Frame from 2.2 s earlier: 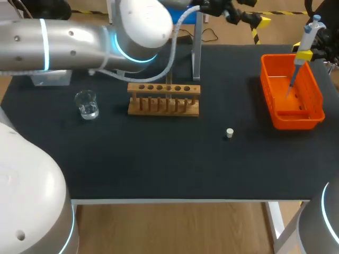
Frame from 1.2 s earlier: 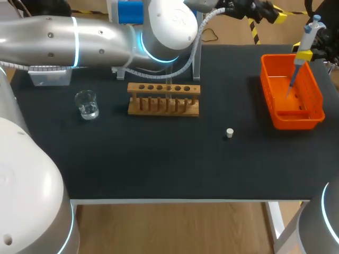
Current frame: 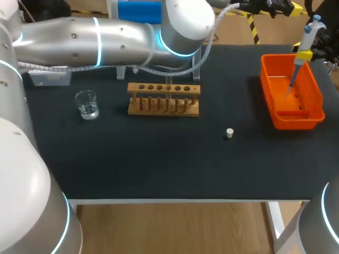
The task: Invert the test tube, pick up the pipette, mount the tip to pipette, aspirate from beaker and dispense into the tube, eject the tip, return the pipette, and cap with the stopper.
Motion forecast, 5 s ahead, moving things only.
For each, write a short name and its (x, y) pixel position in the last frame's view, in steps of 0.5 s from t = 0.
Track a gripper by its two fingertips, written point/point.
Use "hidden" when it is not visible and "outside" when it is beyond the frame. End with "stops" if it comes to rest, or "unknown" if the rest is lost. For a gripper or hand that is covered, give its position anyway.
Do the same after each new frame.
clear pipette tip: (288, 92) (288, 92) (288, 92) (288, 92) (288, 92) (288, 93) (289, 93) (290, 94) (285, 98) (279, 106) (282, 109)
robot's left gripper: (302, 9)/(302, 9) (304, 12)/(304, 12) (307, 15)/(307, 15) (309, 18)/(309, 18) (311, 20)/(311, 20) (311, 21)/(311, 21) (310, 23)/(310, 23) (309, 24)/(309, 24) (308, 27)/(308, 27) (306, 30)/(306, 30) (308, 22)/(308, 22)

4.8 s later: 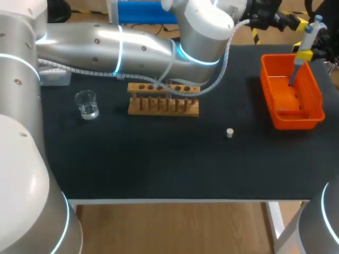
robot's left gripper: (308, 24)/(308, 24) (310, 18)/(310, 18) (301, 8)/(309, 17) (276, 10)/(286, 29) (254, 26)/(261, 47) (231, 43)/(236, 63) (210, 63)/(216, 83) (197, 72)/(204, 93) (190, 73)/(197, 94) (187, 69)/(195, 90) (184, 66)/(192, 87)

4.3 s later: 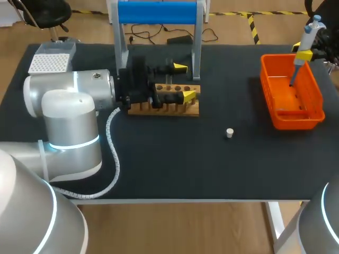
white and blue pipette: (305, 49) (305, 49) (305, 49) (306, 49) (279, 58) (253, 68) (228, 77) (208, 84) (193, 87) (188, 85) (186, 86)
robot's right gripper: (295, 54)/(291, 50) (295, 54)/(291, 50) (295, 54)/(291, 50) (295, 55)/(292, 50) (275, 65)/(272, 60) (242, 76)/(239, 71) (216, 85)/(213, 79) (195, 94)/(192, 88) (182, 96)/(180, 91) (176, 94)/(174, 89) (174, 96)/(172, 90)

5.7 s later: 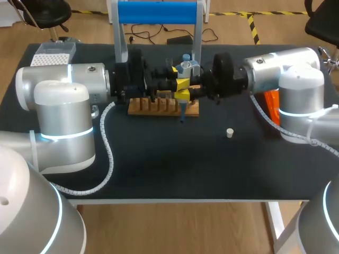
white and blue pipette: (184, 86) (184, 86) (184, 86) (184, 86) (184, 86) (184, 86) (184, 86) (183, 85) (155, 69) (120, 51) (110, 35)
robot's left gripper: (187, 73)/(189, 79) (187, 74)/(189, 79) (187, 74)/(189, 79) (187, 74)/(189, 79) (187, 74)/(189, 79) (187, 74)/(189, 79) (187, 74)/(189, 79) (186, 74)/(188, 79) (157, 56)/(160, 61) (119, 38)/(123, 42) (109, 22)/(114, 24)
robot's right gripper: (172, 94)/(170, 89) (175, 98)/(170, 84) (196, 88)/(189, 69) (218, 60)/(216, 42) (201, 30)/(203, 12) (188, 25)/(191, 8) (186, 26)/(189, 10) stops

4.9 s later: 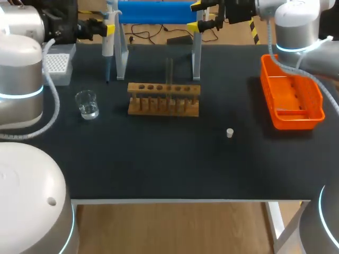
white and blue pipette: (109, 37) (114, 25) (117, 23) (120, 20) hidden hidden hidden hidden hidden hidden (135, 26)
robot's left gripper: (109, 24)/(113, 27) (112, 12)/(118, 13) (118, 4)/(124, 5) outside/(126, 0) (124, 4)/(130, 5) (124, 5)/(130, 6) (127, 10)/(133, 11) (131, 16)/(137, 17) (125, 19)/(148, 20) (129, 9)/(154, 13) (134, 20)/(154, 32)

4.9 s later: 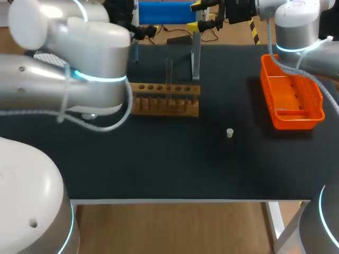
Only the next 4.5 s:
robot's left gripper: (134, 17)/(156, 28) (137, 33)/(151, 49) (148, 42)/(154, 59) (158, 50)/(161, 65) (166, 58)/(170, 74) (170, 62)/(177, 78) (172, 63)/(179, 79) (176, 65)/(181, 81) stops

